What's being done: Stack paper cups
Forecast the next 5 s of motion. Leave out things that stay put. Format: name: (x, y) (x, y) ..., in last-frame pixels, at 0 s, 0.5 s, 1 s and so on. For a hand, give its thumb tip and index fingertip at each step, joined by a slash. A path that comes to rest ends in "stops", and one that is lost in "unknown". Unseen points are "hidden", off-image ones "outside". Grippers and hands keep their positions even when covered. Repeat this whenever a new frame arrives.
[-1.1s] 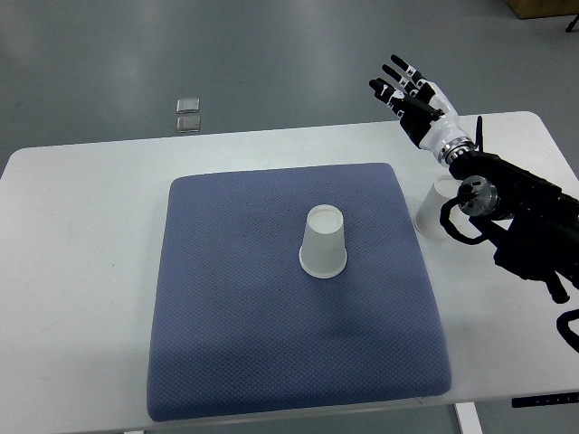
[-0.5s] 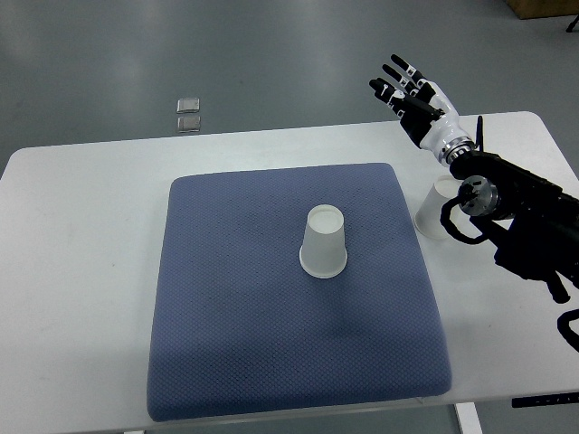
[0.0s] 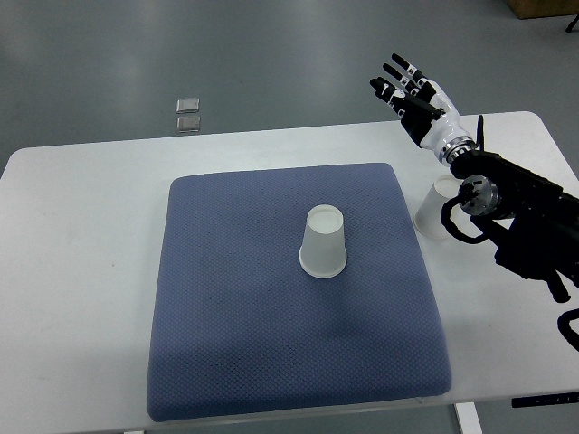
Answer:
white paper cup: (441, 208) (441, 208) (441, 208) (441, 208) (441, 208) (441, 208) (441, 208) (441, 208) (439, 209) (437, 200) (430, 166)
five-fingered robot hand: (373, 82)/(393, 55) (374, 79)/(395, 52) (386, 54)/(407, 14) (412, 107)/(402, 48) (443, 182)/(402, 131) (458, 211)/(409, 170) (461, 214)/(415, 174) (456, 218)/(413, 181) (447, 217)/(419, 194) (444, 208)/(420, 189) (436, 172)/(411, 154)

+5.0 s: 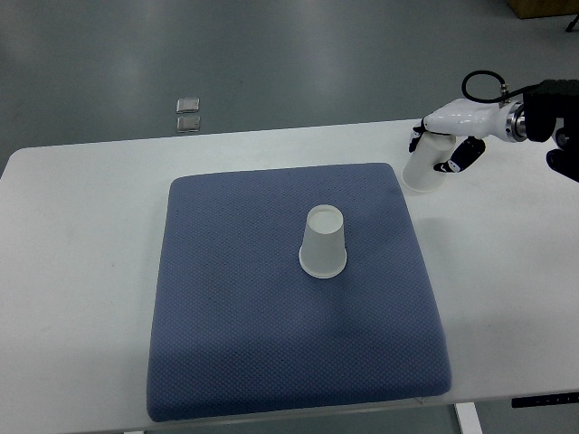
white paper cup: (429, 162) (372, 144) (324, 178) (322, 189) (327, 191) (333, 198) (332, 203) (325, 215) (323, 237) stops
five-fingered robot hand: (435, 168)/(410, 150) (383, 148)/(349, 135) (337, 182)/(299, 174) (334, 193)/(298, 185) (339, 195)/(303, 187) (345, 202)/(309, 194) (346, 207)/(310, 197) (354, 213)/(295, 187) (357, 198)/(299, 167) (367, 131)/(326, 86) (398, 47)/(406, 14)

